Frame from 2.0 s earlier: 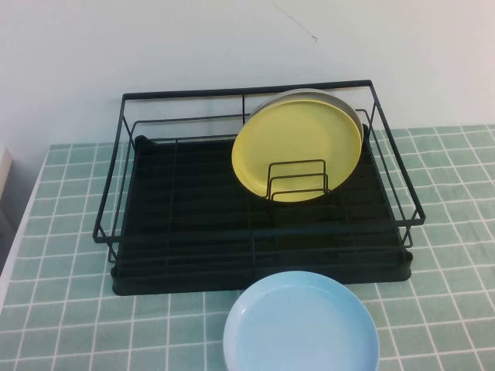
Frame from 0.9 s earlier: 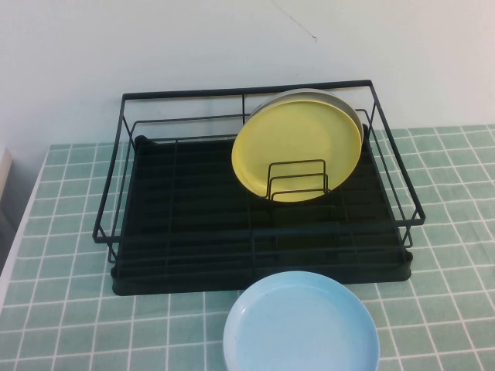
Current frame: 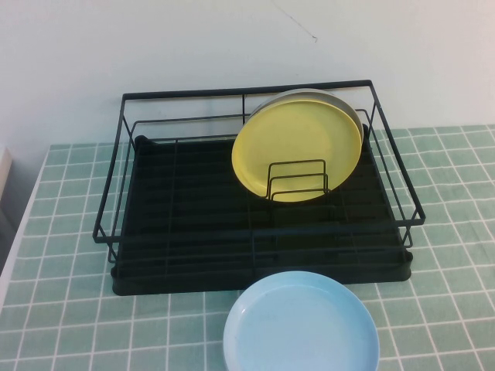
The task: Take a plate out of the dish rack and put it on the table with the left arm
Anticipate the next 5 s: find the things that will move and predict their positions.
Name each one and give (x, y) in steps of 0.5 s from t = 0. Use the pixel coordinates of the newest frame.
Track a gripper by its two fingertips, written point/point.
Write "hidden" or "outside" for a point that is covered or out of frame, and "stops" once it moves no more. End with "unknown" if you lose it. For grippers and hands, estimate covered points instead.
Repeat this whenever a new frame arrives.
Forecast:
robot's left gripper: outside outside outside outside outside (74, 133)/(74, 133) (132, 98)/(132, 98) (47, 65)/(47, 65) (5, 112)/(5, 112) (78, 198)/(78, 198) (176, 101)/(177, 101)

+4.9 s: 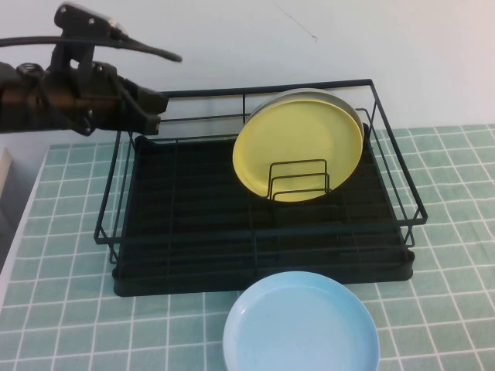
yellow plate: (297, 151) (297, 151) (299, 150) (308, 111) (310, 146) (305, 247) (297, 306) (294, 311) (302, 337) stops
robot's left gripper: (169, 103)/(169, 103) (235, 118)/(259, 135) (256, 121)/(269, 130) (259, 97)/(262, 99) (277, 58)/(280, 60) (232, 231)/(235, 232) (230, 297)/(233, 296) (230, 302)/(233, 301) (218, 310)/(249, 310) (128, 198)/(150, 205) outside

